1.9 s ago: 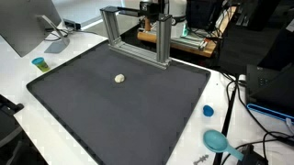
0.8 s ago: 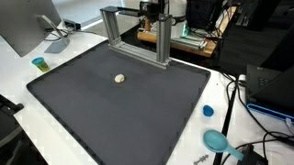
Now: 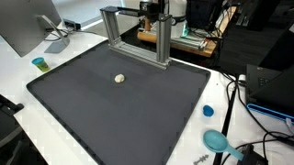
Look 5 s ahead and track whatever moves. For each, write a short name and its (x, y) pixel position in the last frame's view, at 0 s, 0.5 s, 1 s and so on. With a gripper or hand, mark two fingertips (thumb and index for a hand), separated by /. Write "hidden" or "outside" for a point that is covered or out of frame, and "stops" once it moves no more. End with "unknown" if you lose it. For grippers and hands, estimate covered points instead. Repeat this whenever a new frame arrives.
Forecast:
gripper: outside (142, 0)/(160, 1) (141, 0)/(160, 1) outside outside outside outside/(156, 0) (140, 0)/(155, 3) (140, 2)/(154, 4) outside (142, 2)/(156, 3)

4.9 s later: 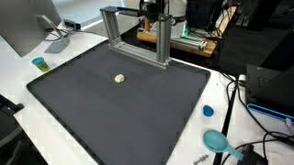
wooden roller: (148, 31) (148, 31) (147, 31) (147, 31) (147, 31) (147, 31) (147, 31) (147, 31) (147, 31) (143, 30) (129, 32)
gripper: (142, 1)/(156, 3) outside/(155, 1) (137, 4)/(152, 5) (133, 3)/(150, 5) (137, 6)/(151, 8) (141, 7)/(151, 8) (139, 5)/(152, 7) (143, 7)/(150, 7) (143, 6)/(150, 7) (141, 4)/(149, 5) outside

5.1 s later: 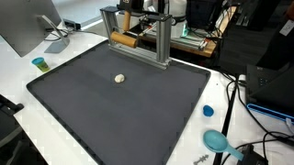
wooden roller: (125, 32) (123, 45) (120, 58) (117, 66) (113, 64) (109, 58) (112, 60) (117, 62) (119, 66) (117, 67) (118, 68)
gripper: (124, 1)/(133, 4) (119, 17)/(127, 20) (118, 29)/(125, 32) (109, 48)/(114, 52) (106, 39)/(111, 42) (100, 34)/(105, 36) (111, 33)/(116, 36) (110, 39)/(115, 42) (112, 43)/(117, 46) (112, 45)/(116, 49) (113, 48)/(118, 52)

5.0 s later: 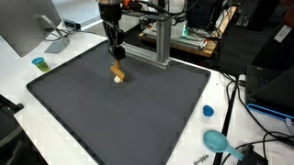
wooden roller: (118, 68) (120, 69) (120, 70) (119, 71) (117, 74) (112, 77) (105, 79) (98, 82) (96, 71) (115, 71) (122, 68)
human hand: outside (278, 1)/(273, 4) (274, 1)/(269, 6) (268, 1)/(263, 7) (263, 1)/(258, 7) (258, 1)/(254, 6) outside outside outside outside outside
gripper: (113, 48)/(118, 52) (116, 49)/(120, 53) (115, 50)/(119, 54) (114, 51)/(118, 55) (112, 53)/(115, 57) (106, 56)/(109, 60) (101, 59)/(103, 64) (95, 60)/(96, 64) (90, 45)/(92, 49) (109, 51)/(113, 55) (115, 50)/(120, 54)

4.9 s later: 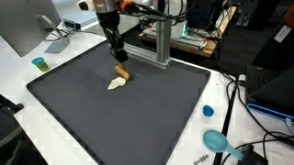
wooden roller: (122, 69) (121, 60) (129, 54) (129, 59) (127, 63) (115, 67) (113, 68) (112, 70) (113, 71) (112, 69) (115, 72)
gripper: (115, 50)/(120, 54) (112, 35)/(119, 37) (117, 28)/(128, 28) (118, 39)/(129, 37) (114, 40)/(126, 39) (98, 49)/(108, 45) (99, 49)/(108, 44) (95, 55)/(104, 51) (101, 54)/(109, 49) (99, 53)/(107, 49) (102, 56)/(110, 51)

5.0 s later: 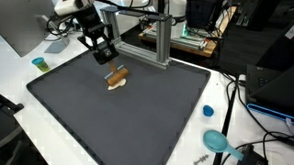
wooden roller: (115, 72) (116, 73) (119, 76) (124, 79) (123, 76) (117, 77) (115, 77) (113, 73) (111, 68) (114, 61) (122, 52)
gripper: (102, 56)/(110, 51) (103, 58)/(111, 54) (106, 59)/(114, 55) (111, 63)/(118, 58) (109, 59)/(118, 53) (104, 57)/(113, 53) (103, 59)/(112, 56) (101, 55)/(110, 53) (100, 52)/(109, 50) (100, 46)/(109, 44) (110, 31)/(120, 28)

